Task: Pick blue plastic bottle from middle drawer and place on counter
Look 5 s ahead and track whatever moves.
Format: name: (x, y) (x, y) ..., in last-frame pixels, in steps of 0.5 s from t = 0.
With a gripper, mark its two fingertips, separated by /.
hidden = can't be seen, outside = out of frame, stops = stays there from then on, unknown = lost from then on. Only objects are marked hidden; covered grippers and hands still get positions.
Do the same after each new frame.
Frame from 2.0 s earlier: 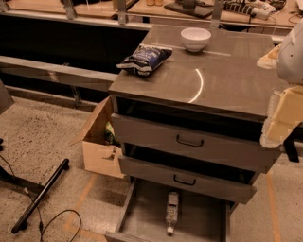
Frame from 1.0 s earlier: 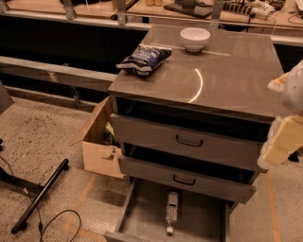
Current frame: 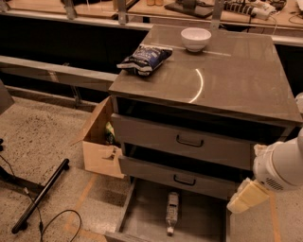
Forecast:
robot gripper: (231, 208)/(257, 149) (225, 208)/(253, 154) (220, 209)/(250, 159) (212, 208)/(245, 167) (200, 206)/(236, 182) (194, 206)/(230, 191) (189, 206)/(226, 196) (186, 201)/(222, 200) (183, 198)/(217, 203) (180, 196)/(213, 204) (178, 197)/(211, 205)

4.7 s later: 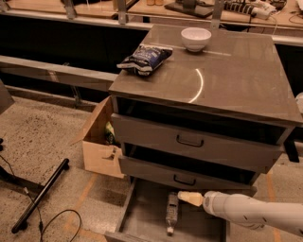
robot gripper: (179, 195)/(213, 204) (178, 198)/(210, 205) (175, 200)/(206, 207) (174, 203)/(204, 209) (174, 207)/(203, 211) (173, 212)/(201, 215) (171, 214)/(199, 216) (170, 213)/(197, 214) (167, 212)/(195, 213) (165, 212)/(192, 214) (162, 214)/(189, 217)

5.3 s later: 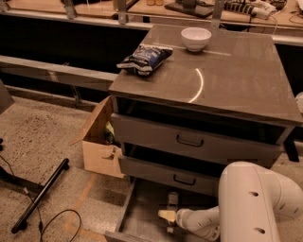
clear plastic bottle with blue label: (172, 212) (172, 212) (172, 212) (167, 212) (163, 213) (165, 213) (172, 213) (179, 212) (187, 213) (192, 213) (195, 214)
robot gripper: (159, 214)/(187, 218) (154, 213)/(182, 218) (151, 212)/(178, 217) (155, 212)/(174, 215) (157, 213)/(169, 214) (160, 214)/(171, 213) (167, 215)/(178, 212) (175, 216)/(185, 209) (183, 218)/(192, 209) (188, 219)/(197, 208) (191, 221)/(201, 208)

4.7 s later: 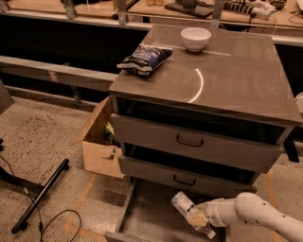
clear plastic bottle with blue label: (192, 213) (197, 215) (201, 208) (207, 197) (218, 185) (228, 174) (240, 162) (258, 138) (264, 108) (259, 82) (241, 67)
robot gripper: (187, 219)/(197, 208) (193, 222)/(202, 208) (197, 217)/(206, 201) (204, 206)/(213, 189) (215, 195)/(224, 177) (226, 185)/(235, 166) (240, 173)/(249, 153) (257, 150)/(266, 128) (262, 119)/(272, 97) (256, 92)/(266, 72) (237, 77)/(248, 59)

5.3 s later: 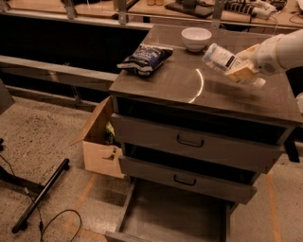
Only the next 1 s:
clear plastic bottle with blue label: (231, 65) (224, 69) (220, 72)
robot gripper: (226, 75)/(237, 57) (219, 78)/(230, 61) (215, 81)/(225, 63)

